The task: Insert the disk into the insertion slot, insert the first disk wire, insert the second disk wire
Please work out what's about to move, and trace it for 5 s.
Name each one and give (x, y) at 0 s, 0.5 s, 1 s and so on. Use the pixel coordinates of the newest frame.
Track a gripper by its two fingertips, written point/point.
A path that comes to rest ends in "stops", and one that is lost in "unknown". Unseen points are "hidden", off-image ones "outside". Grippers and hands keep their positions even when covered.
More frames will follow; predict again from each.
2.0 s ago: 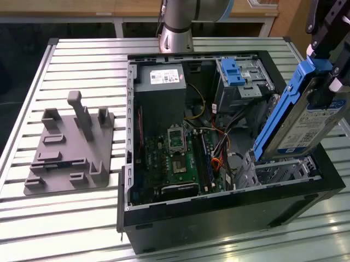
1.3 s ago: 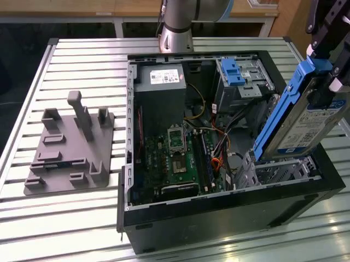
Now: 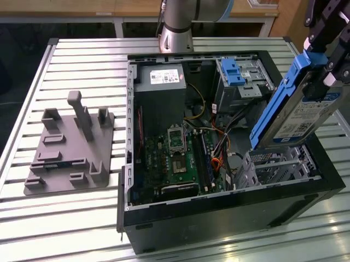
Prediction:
gripper: (300, 71)/(311, 85) (299, 71)/(310, 85) (300, 71)/(311, 85) (303, 70)/(314, 84) (303, 70)/(314, 84) (303, 70)/(314, 84) (307, 70)/(318, 84) (311, 69)/(323, 83) (308, 70)/(319, 83) (306, 75)/(316, 88) (303, 78)/(314, 91)

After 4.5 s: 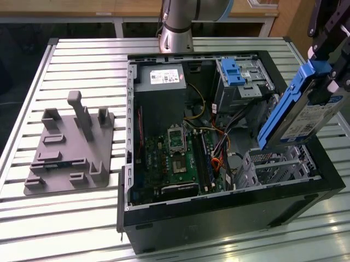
hard disk in blue caddy: (306, 106) (304, 108) (303, 109) (301, 110) (301, 110) (300, 110) (299, 111) (299, 113) (298, 114) (298, 117) (297, 119)
gripper: (306, 75)/(316, 88) (303, 78)/(314, 91) (301, 78)/(311, 91) (301, 79)/(311, 92) (301, 79)/(311, 92) (300, 80)/(310, 93) (299, 81)/(309, 94) (299, 82)/(309, 95) (298, 84)/(308, 97) (298, 88)/(308, 100) (297, 90)/(307, 103)

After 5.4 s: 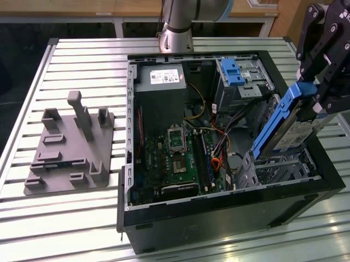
hard disk in blue caddy: (296, 120) (295, 122) (294, 123) (293, 125) (292, 127) (291, 129) (290, 130) (280, 146) (270, 160) (267, 167) (266, 169)
gripper: (297, 91)/(306, 104) (296, 93)/(305, 105) (295, 94)/(304, 107) (294, 96)/(303, 109) (293, 99)/(302, 111) (291, 101)/(300, 114) (290, 105)/(298, 118) (288, 109)/(297, 121) (286, 104)/(300, 125) stops

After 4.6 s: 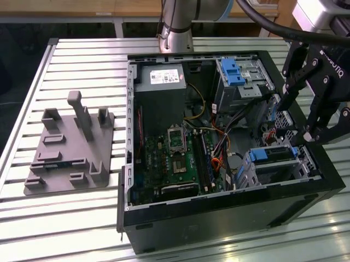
gripper: (285, 102)/(302, 126) (285, 103)/(302, 126) (285, 103)/(302, 126) (284, 101)/(301, 125) (279, 94)/(295, 116) (276, 88)/(292, 109) (284, 86)/(299, 107) (289, 88)/(305, 108) (291, 91)/(307, 111) (290, 91)/(306, 109) (287, 88)/(302, 105)

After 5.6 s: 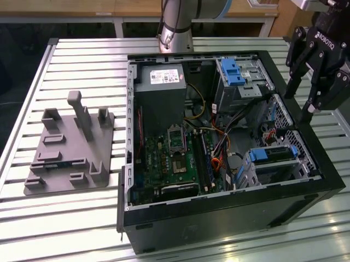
gripper: (291, 91)/(307, 107) (291, 94)/(307, 110) (289, 97)/(304, 114) (288, 103)/(301, 117) (288, 108)/(297, 118) (287, 110)/(296, 120) (288, 112)/(294, 120) (287, 113)/(293, 119) (285, 115)/(291, 121) stops

